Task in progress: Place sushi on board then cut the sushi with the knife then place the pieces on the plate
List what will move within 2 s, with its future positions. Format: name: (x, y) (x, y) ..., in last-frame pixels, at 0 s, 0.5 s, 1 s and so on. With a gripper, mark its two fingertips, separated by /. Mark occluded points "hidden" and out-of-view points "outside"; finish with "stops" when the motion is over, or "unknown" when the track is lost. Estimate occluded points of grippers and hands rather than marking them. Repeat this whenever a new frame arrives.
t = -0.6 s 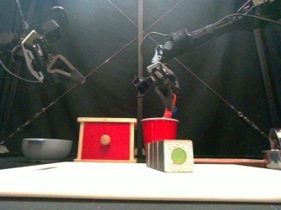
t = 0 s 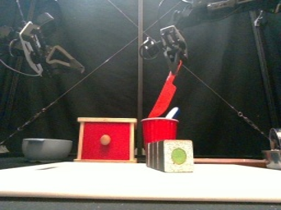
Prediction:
red plastic knife: (164, 95) (159, 76) (153, 84) (152, 88) (151, 92)
left gripper: (83, 70)/(72, 73) (84, 64)/(75, 67) (93, 46)/(97, 64) (107, 66)/(102, 78) (121, 86)/(107, 92)
right gripper: (173, 74)/(177, 72) (179, 57)/(183, 55) (183, 72)/(187, 72) (183, 77)/(187, 76) (184, 81)/(188, 80)

